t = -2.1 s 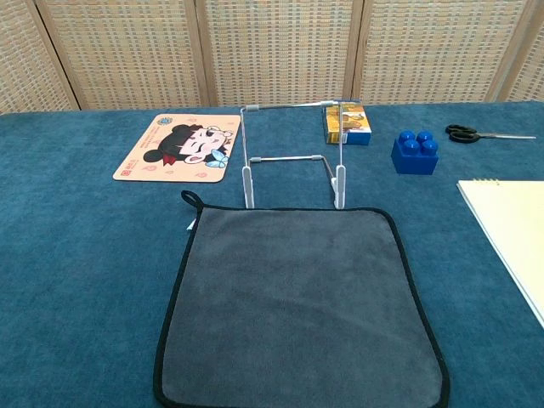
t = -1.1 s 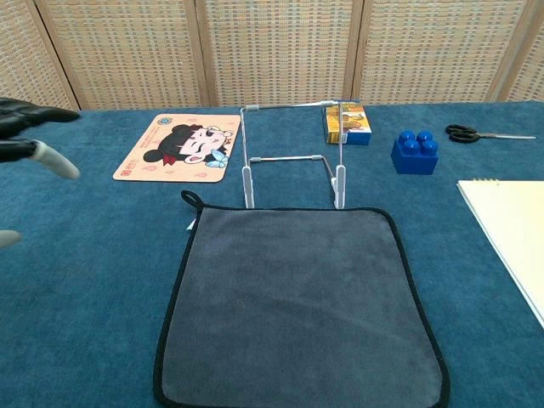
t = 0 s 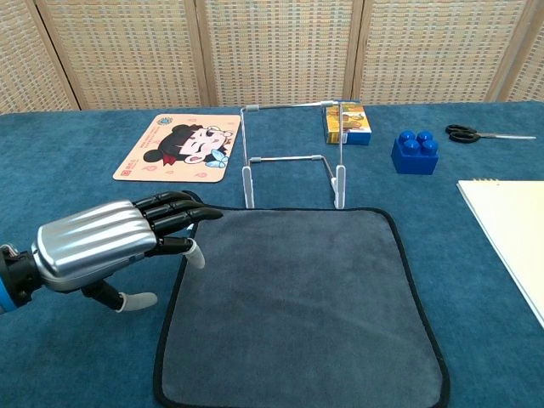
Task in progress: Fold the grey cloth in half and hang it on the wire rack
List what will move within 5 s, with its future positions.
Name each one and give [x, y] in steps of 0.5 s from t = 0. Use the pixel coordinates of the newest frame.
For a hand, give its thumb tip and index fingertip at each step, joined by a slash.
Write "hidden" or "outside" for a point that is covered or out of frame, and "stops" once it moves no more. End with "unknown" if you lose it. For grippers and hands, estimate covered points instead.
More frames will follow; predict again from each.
grey and blue cloth: [298, 304] [298, 304] [298, 304] [300, 304] [299, 304] [254, 300] [170, 299] [135, 299] [153, 298] [181, 297] [187, 297]
left robot hand: [155, 298]/[201, 266] [162, 300]/[203, 267] [173, 292]/[204, 275] [182, 287]/[194, 282] [177, 279]/[187, 278] [128, 271]/[138, 269] [47, 265]/[57, 263] [18, 261]/[29, 258] [98, 243]/[108, 239] [198, 253]/[208, 250] [231, 275]/[240, 272]

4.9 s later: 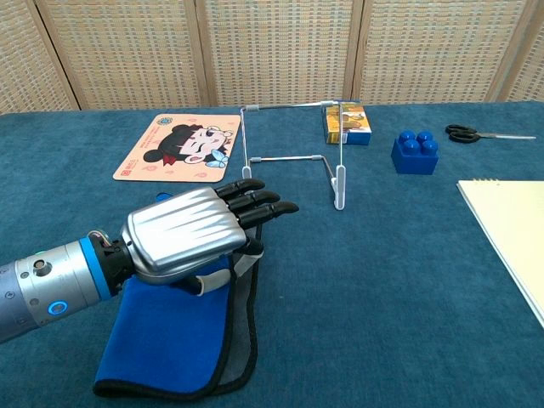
left robot hand: [230, 275]/[238, 273] [239, 273]/[247, 270] [243, 265]/[314, 191] [190, 175]/[226, 108] [130, 188]/[147, 166] [137, 204]/[152, 188] [149, 208]/[160, 197] [155, 206]/[159, 199] [156, 197]/[159, 191] [158, 185]/[161, 180] [155, 181]/[176, 135]

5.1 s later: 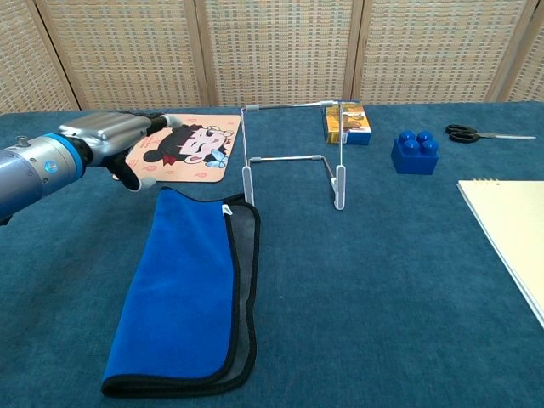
grey and blue cloth: [188, 294] [188, 294] [188, 294] [188, 295] [188, 295] [188, 295] [188, 295] [188, 292] [190, 281] [197, 251] [215, 194]
left robot hand: [155, 180]/[180, 124] [154, 179]/[173, 138] [163, 197]/[175, 169] [165, 206]/[175, 184] [173, 214]/[182, 194] [174, 218]/[177, 198] [174, 219]/[173, 202] [174, 211]/[172, 195] [171, 190]/[169, 173] [170, 150]/[168, 132] [185, 94]/[183, 74]

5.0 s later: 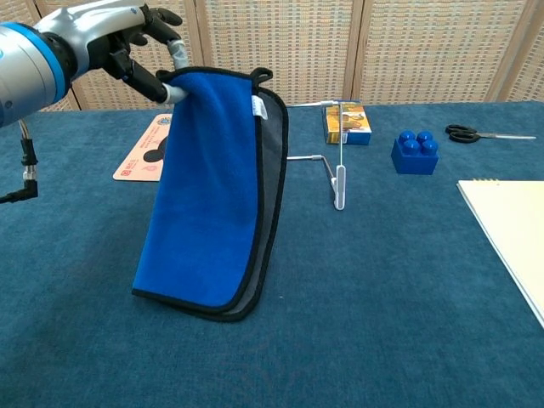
grey and blue cloth: [215, 194] [265, 122] [306, 95] [318, 82] [305, 89] [296, 103] [294, 117] [293, 133] stops
left robot hand: [185, 94]/[183, 74] [237, 25]/[233, 3] [288, 4]/[285, 0] [298, 0]/[295, 0] [283, 0]/[281, 0] [270, 26]/[270, 20] [263, 70]/[265, 54] [255, 76]/[262, 49] [264, 25]/[251, 0] [203, 8]/[224, 0] [28, 37]/[51, 0]

